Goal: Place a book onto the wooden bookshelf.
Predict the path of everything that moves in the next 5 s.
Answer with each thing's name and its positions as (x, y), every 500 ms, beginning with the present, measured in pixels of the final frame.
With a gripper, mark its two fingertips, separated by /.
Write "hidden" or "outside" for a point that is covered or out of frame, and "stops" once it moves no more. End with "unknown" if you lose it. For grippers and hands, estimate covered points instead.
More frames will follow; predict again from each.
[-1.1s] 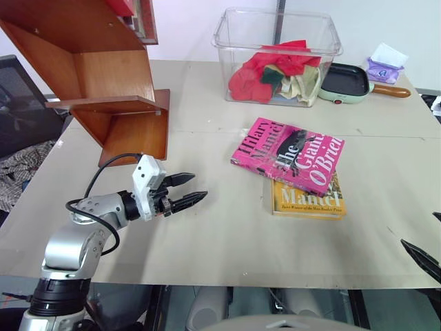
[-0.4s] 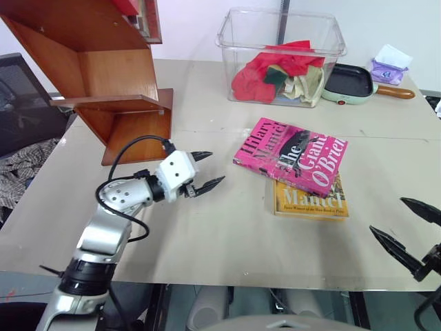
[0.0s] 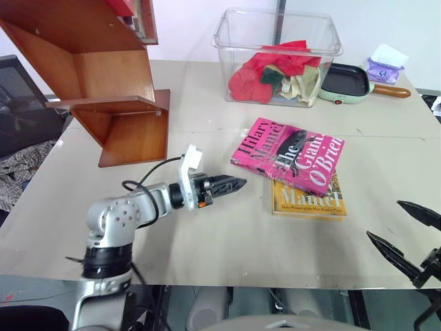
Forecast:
pink paperback book: (290, 155) (290, 155) (296, 157) (300, 148) (289, 128) (267, 82) (245, 47) (145, 43) (69, 47) (84, 80) (83, 89)
left gripper: (243, 181)/(247, 181) (262, 173)/(266, 153) (270, 174)/(273, 154) (281, 163)/(283, 152) (270, 143)/(272, 138) (243, 95)/(247, 101) (215, 41)/(215, 53) (122, 36)/(123, 50) (57, 40)/(58, 56) (94, 73)/(96, 91) (110, 65)/(121, 103)
right gripper: (397, 201)/(366, 231) (404, 207)/(373, 239) (409, 206)/(375, 238) (411, 210)/(376, 241) (402, 207)/(367, 239) (389, 184)/(356, 216) (398, 128)/(362, 168) (391, 115)/(360, 155) (386, 107)/(359, 147) (389, 117)/(366, 159) (394, 112)/(375, 160)

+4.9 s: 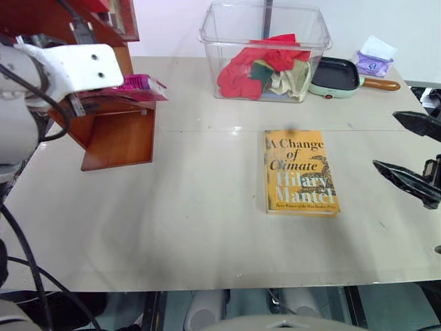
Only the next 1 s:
left gripper: (110, 66)/(118, 101) (110, 62)/(133, 109) (223, 159)/(240, 185)
right gripper: (393, 114)/(373, 161) (401, 103)/(384, 152) (383, 166)/(362, 194)

